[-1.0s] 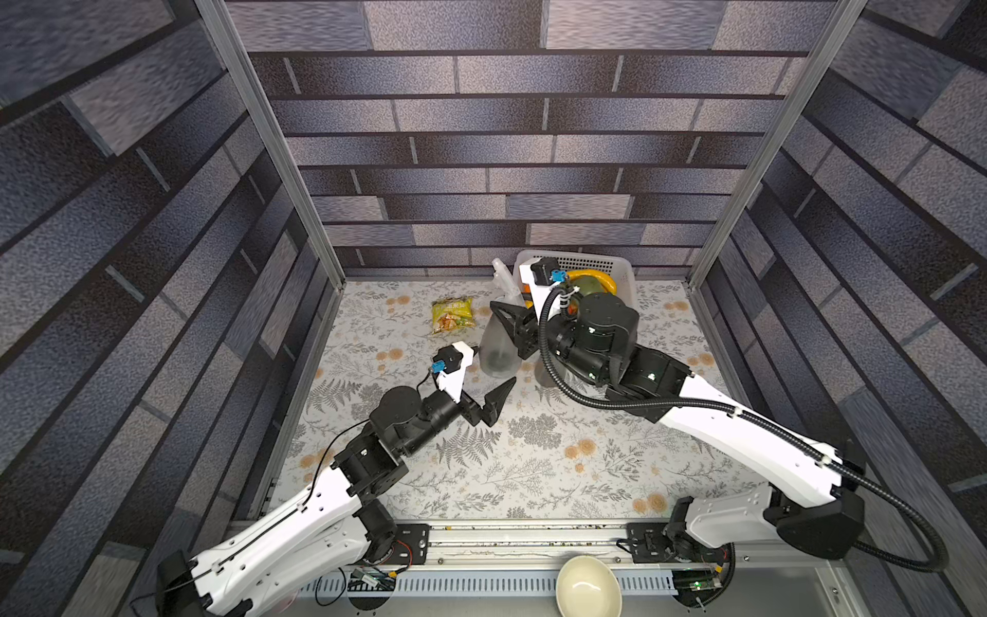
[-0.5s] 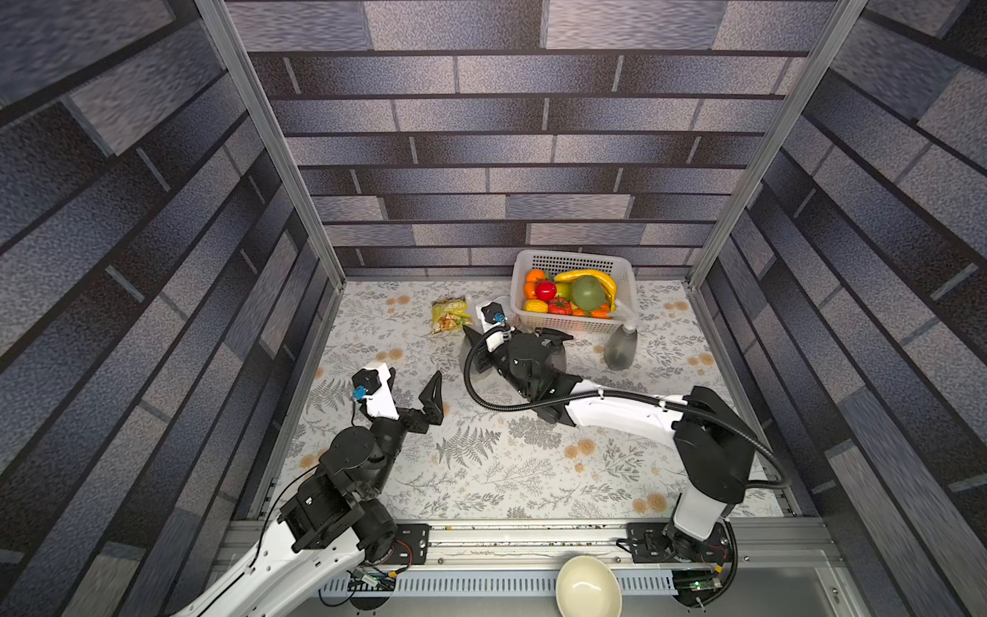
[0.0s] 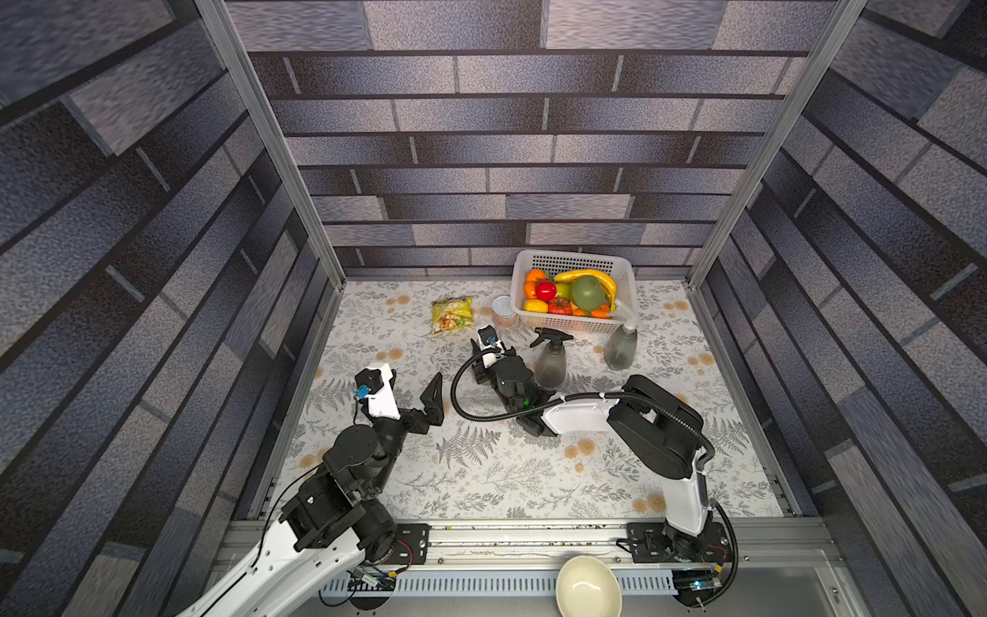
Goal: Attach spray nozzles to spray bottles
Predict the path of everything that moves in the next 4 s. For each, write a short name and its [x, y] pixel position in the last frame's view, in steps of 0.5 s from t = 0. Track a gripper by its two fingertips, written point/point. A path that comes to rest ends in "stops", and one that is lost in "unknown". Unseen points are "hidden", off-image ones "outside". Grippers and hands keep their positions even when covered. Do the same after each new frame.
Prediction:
robot's left gripper: [396, 372]/[441, 375] [402, 370]/[445, 374] [407, 370]/[450, 375] [378, 366]/[427, 368] [369, 379]/[415, 378] [347, 393]/[386, 381] [366, 374]/[403, 366] [373, 359]/[409, 355] [373, 361]/[408, 356]
robot's right gripper: [473, 339]/[483, 334] [474, 347]/[493, 340] [477, 352]/[508, 338] [522, 361]/[563, 339] [596, 366]/[641, 359] [631, 371]/[673, 371] [624, 368]/[662, 368] [635, 355]/[673, 360] [639, 359]/[676, 366]

